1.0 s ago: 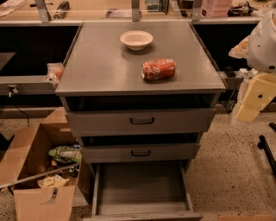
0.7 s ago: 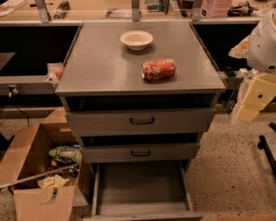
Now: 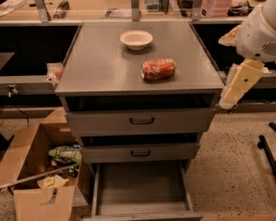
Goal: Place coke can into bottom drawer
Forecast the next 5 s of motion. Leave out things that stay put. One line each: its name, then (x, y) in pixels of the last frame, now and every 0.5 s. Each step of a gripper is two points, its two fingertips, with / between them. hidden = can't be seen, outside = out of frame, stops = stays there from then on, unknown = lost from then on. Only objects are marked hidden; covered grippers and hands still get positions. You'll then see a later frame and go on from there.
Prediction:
red coke can: (159, 70) (159, 70) (159, 70) (159, 70) (159, 70) (157, 70) (152, 70) (158, 68) (161, 84) (161, 88) (158, 99)
robot gripper: (226, 105)/(223, 95) (205, 89)/(203, 79) (183, 79)/(183, 70) (171, 80)/(171, 70) (163, 80)/(163, 68) (158, 79)/(159, 66) (157, 78)/(158, 65) (164, 78)/(164, 62) (169, 96)/(168, 75) (168, 100)/(168, 80) (165, 110)/(164, 90)

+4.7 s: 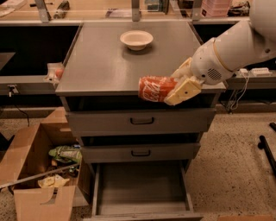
red coke can: (161, 90) (156, 103) (150, 123) (144, 146) (140, 164) (138, 177) (135, 184) (133, 186) (130, 189) stops
robot gripper: (168, 101)/(167, 82) (163, 115)/(162, 95) (157, 134)/(156, 114) (151, 157)/(150, 138) (146, 174)/(146, 157) (143, 187)/(142, 171) (140, 193)/(140, 178) (137, 195)/(137, 181) (134, 197)/(135, 184) stops

